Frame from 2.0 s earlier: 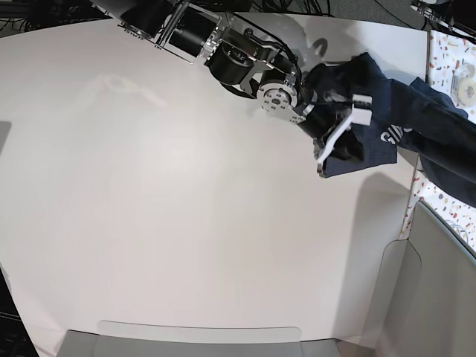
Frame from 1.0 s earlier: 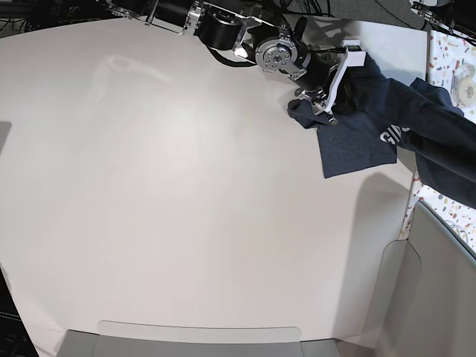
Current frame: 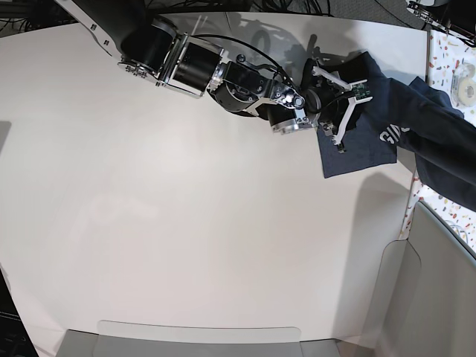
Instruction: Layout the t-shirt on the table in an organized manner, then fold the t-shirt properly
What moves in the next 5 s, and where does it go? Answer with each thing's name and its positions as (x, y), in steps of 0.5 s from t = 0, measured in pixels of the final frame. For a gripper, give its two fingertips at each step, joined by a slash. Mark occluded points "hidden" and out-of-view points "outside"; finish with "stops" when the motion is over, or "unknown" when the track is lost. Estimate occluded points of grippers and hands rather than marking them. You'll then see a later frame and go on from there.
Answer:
navy blue t-shirt: (398, 125) (400, 139) (400, 141) (400, 141) (400, 141) (401, 144) (381, 187) (379, 183) (372, 186) (356, 177) (334, 171)
robot's right gripper: (346, 95)/(350, 113) (343, 119)/(343, 128) (353, 145)/(353, 145) (362, 120)/(361, 140) (349, 108)/(349, 131) (343, 118)/(343, 120) (348, 200)/(347, 202) (348, 214)/(348, 216) (299, 256)/(297, 257) (285, 248)/(283, 249) (212, 205)/(210, 207)

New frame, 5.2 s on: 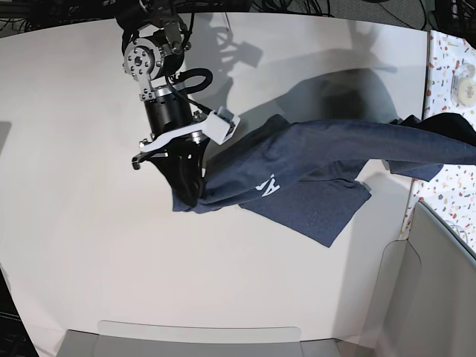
navy blue t-shirt: (324, 169) (320, 216) (342, 249) (321, 257) (322, 236) (321, 226) (317, 221) (271, 190) (261, 191) (257, 191) (257, 190)
robot's left gripper: outside outside outside outside outside outside outside (380, 309)/(379, 310) (356, 276)/(339, 281) (368, 258)/(352, 264) (388, 230)/(378, 234)
robot's right gripper: (182, 201)/(181, 202) (140, 309)/(138, 310) outside outside outside outside outside (134, 269)/(132, 270) (147, 260)/(108, 269) (132, 255)/(91, 249) (141, 219)/(97, 215)

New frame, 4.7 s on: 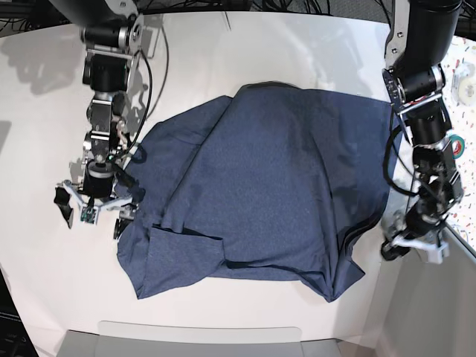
navy blue t-shirt: (257, 190) (257, 190) (257, 190) (257, 190) (257, 190) (257, 190) (257, 190) (257, 190) (257, 190) (245, 185) (222, 170)
robot's left gripper: (393, 249)/(380, 259) (385, 209)/(374, 213) (387, 186)/(375, 187) (385, 177)/(374, 178) (387, 181)/(375, 182) (367, 176)/(367, 176) (357, 137)/(357, 137) (359, 133)/(359, 133) (355, 133)/(355, 133) (355, 132)/(355, 132) (353, 122)/(353, 122)
robot's right gripper: (118, 234)/(79, 223) (155, 222)/(109, 222) (203, 203)/(160, 221) (205, 208)/(173, 223) (178, 177)/(177, 177) (147, 159)/(146, 159) (148, 137)/(147, 137) (84, 129)/(83, 129) (164, 145)/(163, 145) (123, 130)/(122, 130) (77, 106)/(76, 106)

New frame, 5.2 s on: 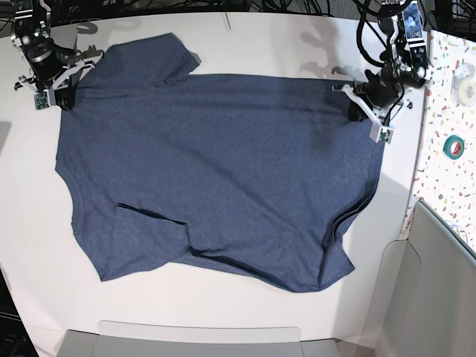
navy blue t-shirt: (214, 164) (202, 151) (198, 147) (198, 147) (198, 147) (198, 147) (197, 149) stops
robot's left gripper: (352, 111)/(351, 111) (344, 98)/(344, 98) (373, 116)/(365, 115) (371, 122)/(361, 121) (368, 122)/(358, 121) stops
robot's right gripper: (69, 99)/(68, 99) (52, 81)/(51, 81) (25, 108)/(24, 108) (47, 187)/(24, 188) (107, 185)/(98, 206) (89, 174)/(83, 195) (89, 185)/(82, 206) (86, 190)/(83, 201) (86, 193)/(83, 205) (92, 200)/(92, 200) (136, 292)/(134, 297)

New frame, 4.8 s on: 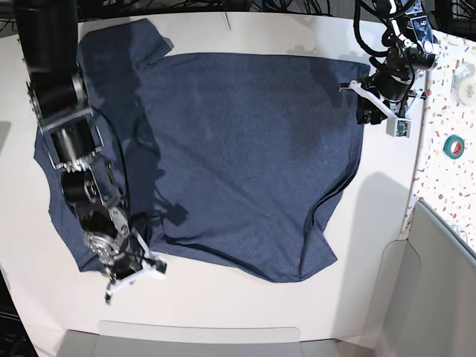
robot's left gripper: (368, 120)/(358, 119) (364, 119)/(355, 118) (365, 119)/(355, 118) (365, 119)/(355, 118) (364, 116)/(355, 115) (364, 116)/(355, 115) (364, 110)/(354, 110) (364, 107)/(354, 107) (379, 115)/(367, 116) (373, 116)/(362, 116) (373, 119)/(362, 120)
robot's right gripper: (124, 274)/(124, 274) (154, 283)/(136, 317) (145, 264)/(125, 297) (138, 264)/(119, 298) (142, 268)/(127, 295) (139, 273)/(136, 276) (149, 240)/(145, 243) (138, 266)/(116, 274) (59, 204)/(40, 189) (28, 118)/(22, 99) (50, 84)/(47, 66)

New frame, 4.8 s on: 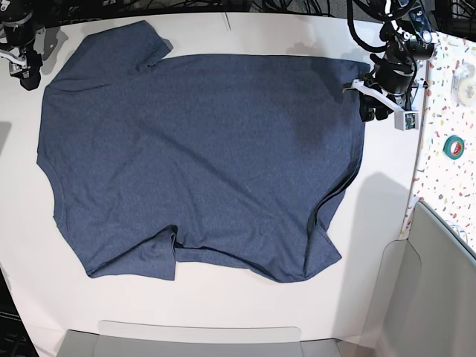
navy blue t-shirt: (198, 155) (198, 155) (198, 155) (198, 155) (198, 155) (199, 155) (199, 155) (199, 155) (199, 154) (196, 144) (189, 144)
robot's left gripper: (373, 116)/(362, 117) (374, 122)/(362, 122) (374, 125)/(362, 125) (374, 133)/(362, 134) (391, 117)/(380, 119) (408, 87)/(400, 92) (376, 71)/(370, 78) (365, 73)/(359, 80) (362, 73)/(361, 73) (372, 75)/(371, 75) (373, 81)/(373, 81)
robot's right gripper: (38, 87)/(37, 68) (66, 70)/(62, 52) (85, 87)/(78, 72) (99, 81)/(91, 67) (106, 60)/(105, 59) (111, 62)/(111, 62) (111, 62)/(111, 62) (111, 62)/(111, 62) (112, 54)/(112, 54) (93, 40)/(93, 40) (83, 40)/(83, 40)

